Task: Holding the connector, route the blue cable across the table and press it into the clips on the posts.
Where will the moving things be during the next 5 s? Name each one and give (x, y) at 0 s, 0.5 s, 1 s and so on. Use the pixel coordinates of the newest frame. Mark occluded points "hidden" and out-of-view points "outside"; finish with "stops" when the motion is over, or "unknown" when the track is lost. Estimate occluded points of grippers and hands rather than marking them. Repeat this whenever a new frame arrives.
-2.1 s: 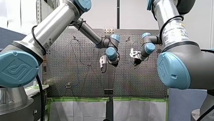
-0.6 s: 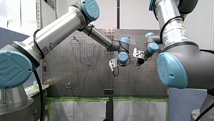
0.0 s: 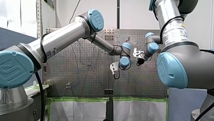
robot's left gripper: (124, 65) (124, 63) (124, 63) (124, 61) (123, 50) (122, 44) (123, 39) (121, 39) (119, 43) (121, 44) (122, 45)
robot's right gripper: (138, 63) (138, 63) (138, 63) (138, 59) (137, 49) (137, 42) (137, 38) (138, 37) (140, 39) stops

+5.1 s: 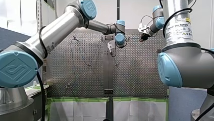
robot's left gripper: (122, 44) (126, 39) (118, 32) (114, 25) (118, 27) (119, 32) (115, 42) (108, 56) (104, 62) (99, 65) (96, 67)

